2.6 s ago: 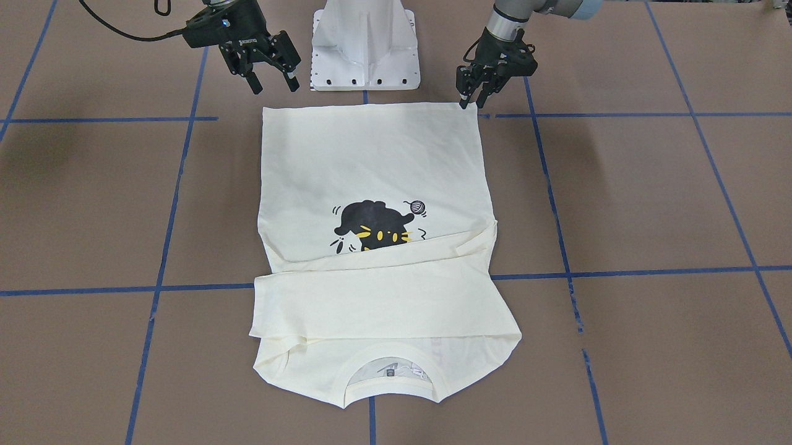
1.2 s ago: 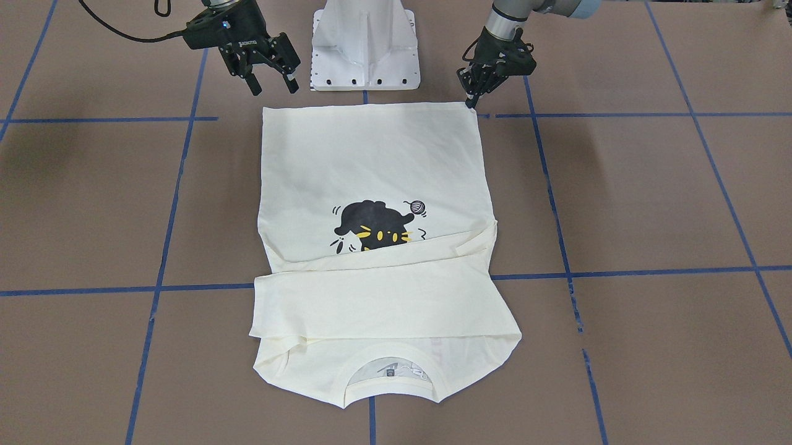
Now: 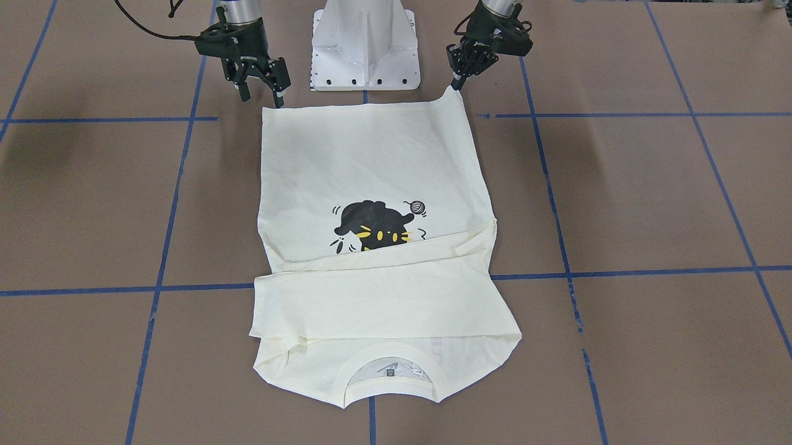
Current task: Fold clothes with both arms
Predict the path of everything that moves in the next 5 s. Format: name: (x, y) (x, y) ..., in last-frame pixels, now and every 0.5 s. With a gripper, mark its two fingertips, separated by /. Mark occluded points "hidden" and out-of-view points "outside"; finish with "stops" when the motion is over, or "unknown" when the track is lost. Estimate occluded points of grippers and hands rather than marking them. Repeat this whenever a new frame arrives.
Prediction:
cream T-shirt with black cat print: (380, 252) (380, 252) (380, 252) (380, 249) (379, 239) (378, 228) (380, 214) (382, 201) (385, 207) (390, 226) (393, 231)
robot's left gripper: (455, 90)/(454, 90) (453, 88)/(452, 88) (453, 87)/(452, 87) (452, 87)/(452, 87) (453, 88)/(452, 88) (452, 51)/(452, 51) outside (478, 36)/(478, 36) (492, 121)/(492, 121) (499, 189)/(498, 189) (507, 238)/(507, 238)
robot's right gripper: (279, 108)/(248, 102) (274, 113)/(256, 109) (273, 114)/(257, 111) (271, 115)/(259, 112) (267, 111)/(267, 111) (258, 67)/(257, 67) (242, 26)/(242, 25) (253, 58)/(253, 58) (256, 160)/(255, 159) (267, 241)/(266, 240) (276, 272)/(275, 272)

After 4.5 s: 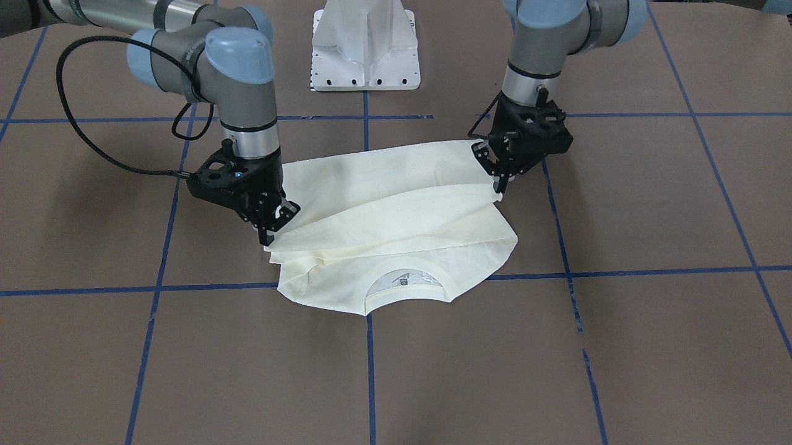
cream T-shirt with black cat print: (390, 226) (393, 231) (396, 235) stops
robot's left gripper: (499, 190)/(498, 190) (508, 239)/(507, 239) (523, 252)/(523, 252) (530, 256)/(529, 256) (534, 258)/(534, 258) (533, 261)/(533, 261) (533, 252)/(514, 253) (540, 202)/(497, 198) (516, 172)/(488, 169) (501, 168)/(487, 167) (500, 167)/(485, 166)
robot's right gripper: (267, 242)/(267, 242) (276, 272)/(276, 272) (280, 277)/(279, 277) (274, 282)/(274, 282) (272, 283)/(271, 283) (272, 285)/(270, 284) (286, 284)/(261, 276) (295, 277)/(250, 267) stops

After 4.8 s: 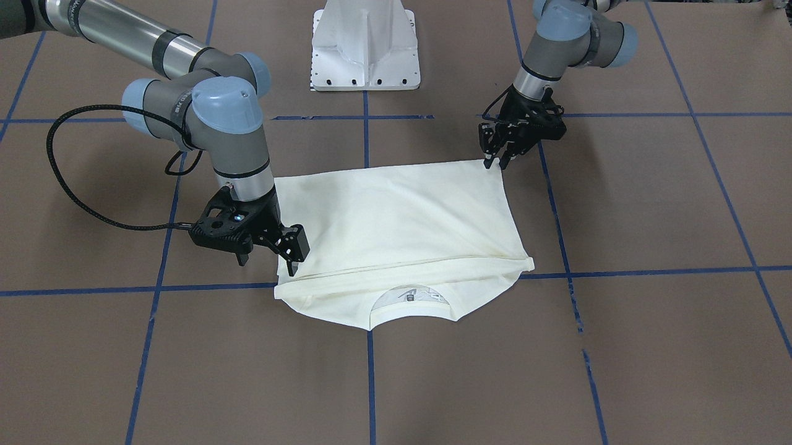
cream T-shirt with black cat print: (398, 240) (398, 240) (398, 240) (398, 240) (398, 240) (401, 241) (430, 258) (457, 277) (471, 305) (475, 311) (476, 312)
robot's left gripper: (501, 168)/(486, 167) (498, 166)/(484, 165) (499, 166)/(485, 165) (500, 165)/(485, 164) (498, 164)/(485, 163) (492, 163)/(491, 163) (535, 198)/(535, 198) (595, 305)/(594, 305) (586, 391)/(585, 391) (607, 406)/(582, 404) (631, 377)/(576, 365)
robot's right gripper: (292, 273)/(246, 264) (291, 273)/(245, 264) (290, 273)/(245, 263) (290, 273)/(245, 264) (290, 273)/(245, 264) (291, 273)/(246, 263) (292, 273)/(247, 263) (293, 273)/(248, 263) (297, 268)/(251, 259) (304, 265)/(258, 257) (350, 274)/(306, 264)

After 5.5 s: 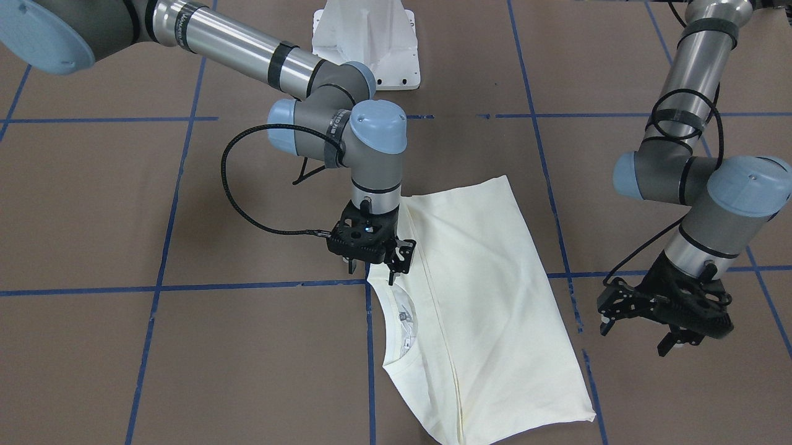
cream T-shirt with black cat print: (476, 313) (476, 313) (476, 313) (476, 313) (452, 301) (419, 285) (388, 264) (385, 261) stops
robot's left gripper: (657, 353)/(603, 333) (662, 347)/(610, 326) (662, 346)/(610, 325) (663, 345)/(610, 325) (662, 344)/(610, 324) (661, 344)/(608, 323) (660, 342)/(608, 322) (651, 313)/(601, 294) (638, 241)/(595, 226) (630, 214)/(589, 198) (627, 213)/(586, 198)
robot's right gripper: (390, 282)/(352, 272) (397, 275)/(365, 266) (397, 269)/(370, 261) (394, 269)/(371, 262) (379, 266)/(378, 265) (335, 234)/(335, 234) (306, 197)/(306, 197) (315, 184)/(296, 182) (337, 164)/(295, 163) (346, 147)/(317, 153) (341, 143)/(325, 148)

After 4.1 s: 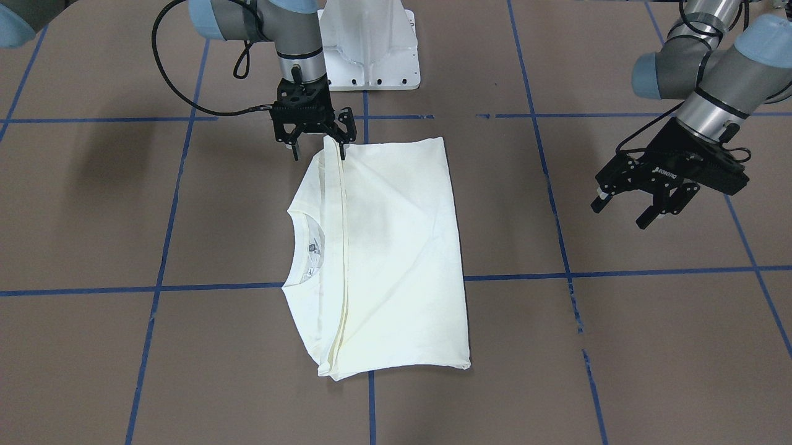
cream T-shirt with black cat print: (381, 257) (381, 257) (381, 257) (381, 257) (380, 257) (375, 254) (369, 251) stops
robot's left gripper: (637, 229)/(595, 213) (629, 213)/(588, 198) (627, 213)/(586, 198) (626, 213)/(586, 198) (627, 213)/(586, 198) (626, 213)/(586, 198) (627, 213)/(586, 198) (626, 213)/(585, 198) (596, 196)/(558, 182) (532, 158)/(500, 149) (463, 140)/(434, 140)
robot's right gripper: (341, 160)/(299, 160) (345, 146)/(320, 152) (341, 142)/(325, 147) (337, 142)/(322, 147) (330, 144)/(329, 145) (320, 145)/(320, 145) (290, 141)/(290, 141) (312, 132)/(286, 136) (324, 126)/(284, 137) (297, 146)/(258, 153) (288, 153)/(249, 159)

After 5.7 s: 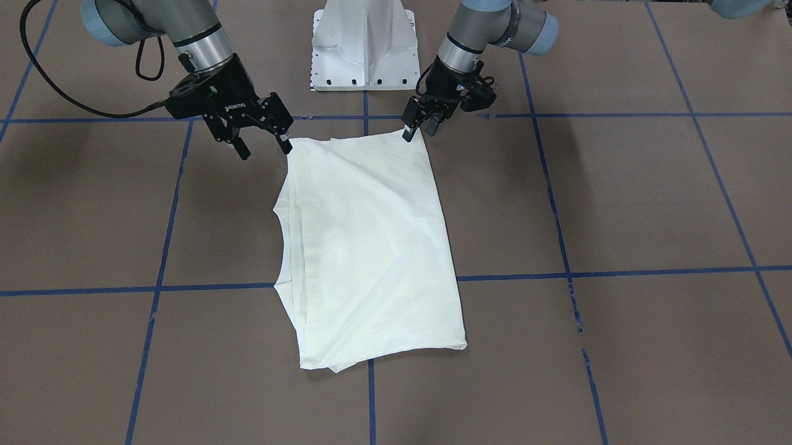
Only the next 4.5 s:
robot's left gripper: (428, 136)/(407, 140) (424, 136)/(402, 141) (423, 133)/(401, 139) (422, 133)/(400, 138) (415, 137)/(402, 141) (409, 140)/(408, 141) (407, 139)/(406, 139) stops
robot's right gripper: (288, 154)/(249, 159) (288, 154)/(249, 159) (288, 154)/(249, 159) (288, 153)/(250, 158) (289, 153)/(251, 158) (290, 154)/(252, 158) (295, 159)/(263, 152) (306, 162)/(279, 153) (306, 168)/(279, 158) (310, 176)/(284, 166)

